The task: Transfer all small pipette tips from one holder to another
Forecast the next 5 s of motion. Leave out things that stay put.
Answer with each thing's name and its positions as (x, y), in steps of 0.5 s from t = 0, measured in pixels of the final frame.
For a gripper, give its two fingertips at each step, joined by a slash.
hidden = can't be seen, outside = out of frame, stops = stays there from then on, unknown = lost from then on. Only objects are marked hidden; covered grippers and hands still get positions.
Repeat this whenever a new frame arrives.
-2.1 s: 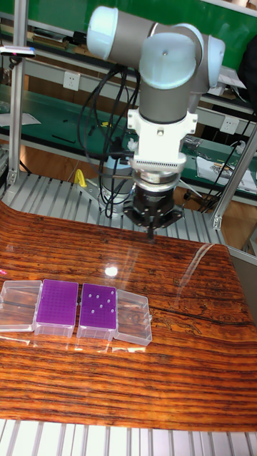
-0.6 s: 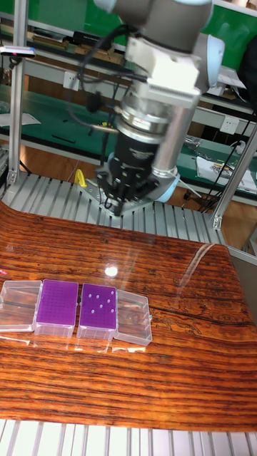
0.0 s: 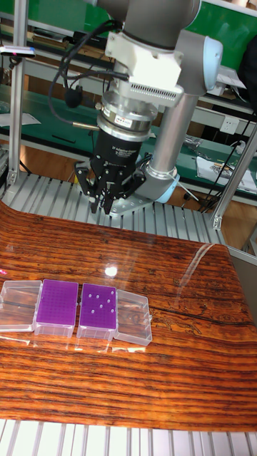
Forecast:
black two-finger gripper: (93, 213)/(107, 214) (99, 224)/(114, 226) (105, 236)/(121, 237) (112, 247)/(128, 249) (118, 252)/(135, 254) (123, 258)/(140, 260) (123, 262)/(137, 263) (121, 258)/(128, 259) (119, 258)/(123, 259) (117, 262)/(121, 263) (114, 266)/(118, 267)

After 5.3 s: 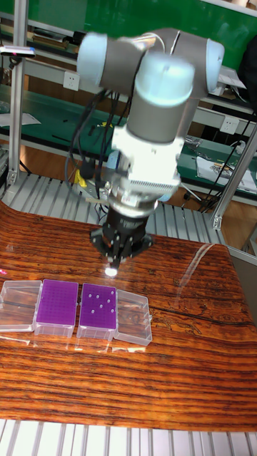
black two-finger gripper: (112, 269)/(116, 270) (114, 290)/(120, 291) (111, 295)/(122, 296) (109, 300)/(124, 301) (109, 300)/(118, 300) (108, 299)/(113, 300) (107, 297)/(111, 298) (105, 293)/(112, 294) (104, 290)/(113, 291) (105, 289)/(115, 290) (107, 291)/(117, 292)

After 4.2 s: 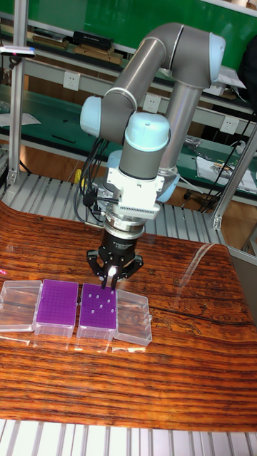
black two-finger gripper: (103, 289)/(113, 289) (106, 290)/(116, 291) (108, 291)/(117, 292) (108, 291)/(118, 292) (109, 291)/(118, 293) (110, 292)/(118, 293) (110, 292)/(118, 293) (110, 292)/(117, 293) (110, 293)/(116, 294) (109, 293)/(114, 294) (108, 293)/(112, 294)

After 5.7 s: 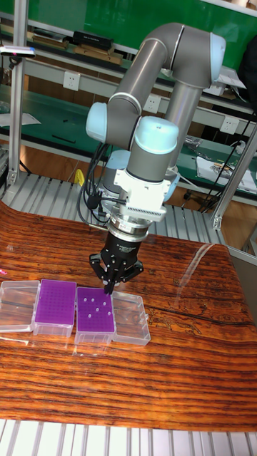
small clear pipette tip: (108, 295) (108, 290) (108, 285) (105, 281) (94, 279) (82, 277) (74, 279) (70, 283) (70, 286) (70, 288) (71, 290)
black two-finger gripper: (106, 293)/(110, 294) (106, 288)/(110, 289) (107, 282)/(111, 283) (104, 278)/(109, 279) (93, 276)/(97, 277) (81, 274)/(85, 275) (73, 276)/(77, 277) (69, 280)/(73, 281) (69, 282)/(73, 283) (69, 285)/(74, 285) (70, 286)/(74, 287)

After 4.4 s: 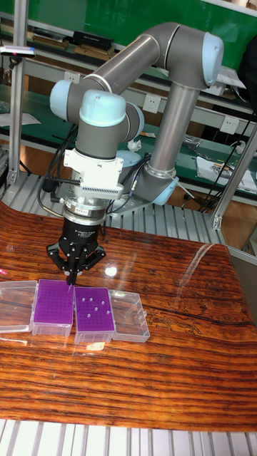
small clear pipette tip: (70, 288) (71, 289) (71, 291) (71, 291) (70, 289) (70, 288) (70, 289) (70, 290) (70, 291) (71, 293) (71, 294)
black two-finger gripper: (69, 284)/(73, 285) (70, 286)/(74, 286) (71, 287)/(75, 288) (71, 287)/(75, 288) (69, 286)/(74, 286) (69, 285)/(73, 286) (69, 286)/(73, 287) (69, 287)/(74, 288) (69, 288)/(74, 289) (69, 289)/(74, 290) (69, 291)/(74, 291)

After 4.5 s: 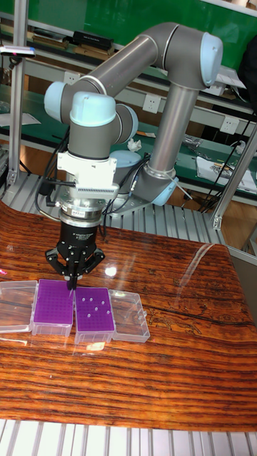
small clear pipette tip: (71, 293) (71, 294) (71, 295) (71, 297) (71, 296) (70, 296) (70, 296) (73, 298) (73, 299) (71, 298) (69, 296)
black two-finger gripper: (69, 289)/(74, 290) (69, 291)/(74, 291) (69, 293)/(74, 293) (69, 295)/(73, 295) (68, 294)/(73, 294) (68, 294)/(73, 294) (68, 293)/(73, 293) (71, 297)/(76, 296) (70, 298)/(76, 297) (68, 297)/(74, 296) (66, 294)/(72, 294)

